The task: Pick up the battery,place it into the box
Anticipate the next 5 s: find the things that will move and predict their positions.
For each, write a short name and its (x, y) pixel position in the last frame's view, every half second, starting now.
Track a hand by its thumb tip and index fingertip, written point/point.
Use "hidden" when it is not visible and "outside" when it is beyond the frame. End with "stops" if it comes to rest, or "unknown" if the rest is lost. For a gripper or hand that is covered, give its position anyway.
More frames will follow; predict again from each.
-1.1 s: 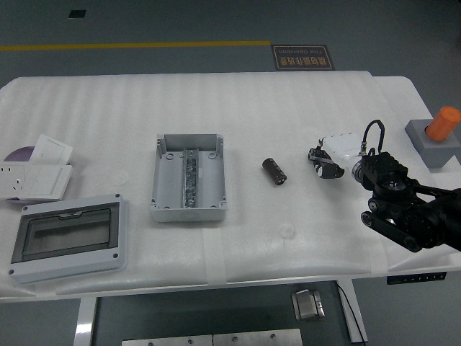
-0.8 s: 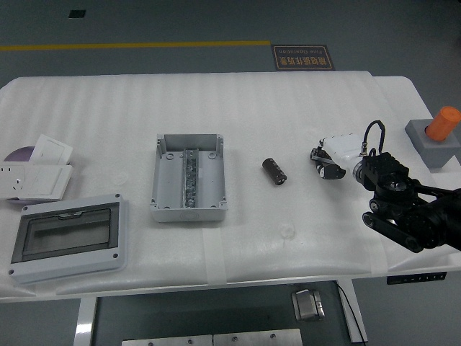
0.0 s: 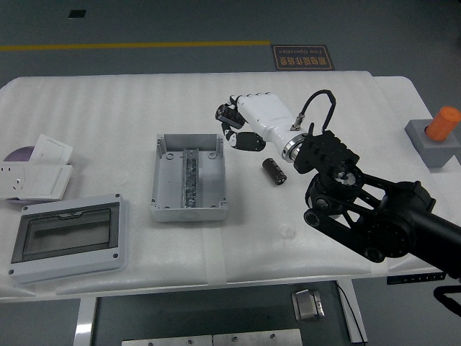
dark cylindrical battery: (230, 116) (197, 150) (210, 197) stops
white five-fingered robot hand: (224, 125)/(231, 105) (192, 160)/(192, 138) (179, 185)/(189, 143) (248, 177)/(263, 143) (260, 182)/(274, 151) (261, 181)/(272, 156) (266, 178)/(271, 159) (270, 176)/(273, 160) (270, 173)/(273, 158) (266, 173)/(271, 155) (262, 178)/(270, 154)

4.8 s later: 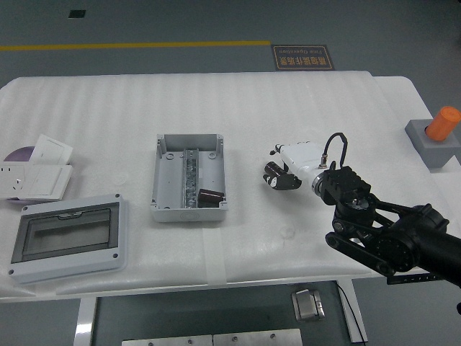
dark cylindrical battery: (277, 172) (277, 173) (277, 174) (277, 174) (277, 173) (274, 168) (251, 151) (218, 162) (215, 168) stops
white five-fingered robot hand: (264, 176)/(270, 154) (260, 182)/(271, 155) (261, 185)/(272, 159) (269, 181)/(274, 165) (272, 178)/(273, 164) (268, 173)/(269, 158) (244, 158)/(247, 141) (211, 168)/(214, 151) (198, 182)/(204, 143) (266, 155)/(281, 117) (322, 146)/(344, 115)

